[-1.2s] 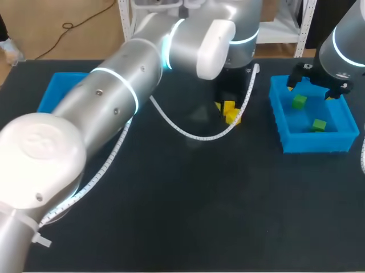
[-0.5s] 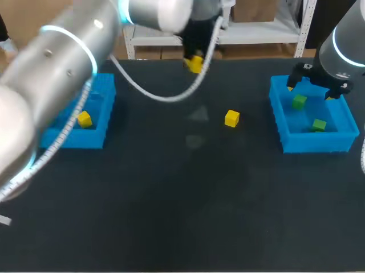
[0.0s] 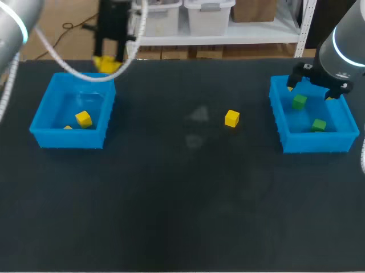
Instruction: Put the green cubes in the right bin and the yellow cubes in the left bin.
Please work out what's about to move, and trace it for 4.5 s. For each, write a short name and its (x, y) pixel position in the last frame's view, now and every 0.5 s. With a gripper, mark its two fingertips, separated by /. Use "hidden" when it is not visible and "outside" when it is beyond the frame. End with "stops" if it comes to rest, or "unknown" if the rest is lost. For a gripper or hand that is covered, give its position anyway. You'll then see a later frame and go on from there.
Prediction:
yellow cube: (107, 64) (64, 99) (59, 115) (59, 115) (59, 115) hidden hidden hidden hidden (59, 115)
yellow cube: (232, 118) (232, 118) (232, 118) (232, 118) (232, 118) (232, 118) (232, 118) (232, 118) (222, 119) (177, 72)
robot's left gripper: (103, 65)/(115, 68) (55, 100)/(68, 102) (78, 85)/(111, 89) (155, 88)/(183, 100) (193, 95)/(214, 114) (207, 102)/(230, 117) (211, 107)/(235, 122) (222, 115)/(241, 125) (219, 117)/(226, 124) (175, 72)/(184, 77)

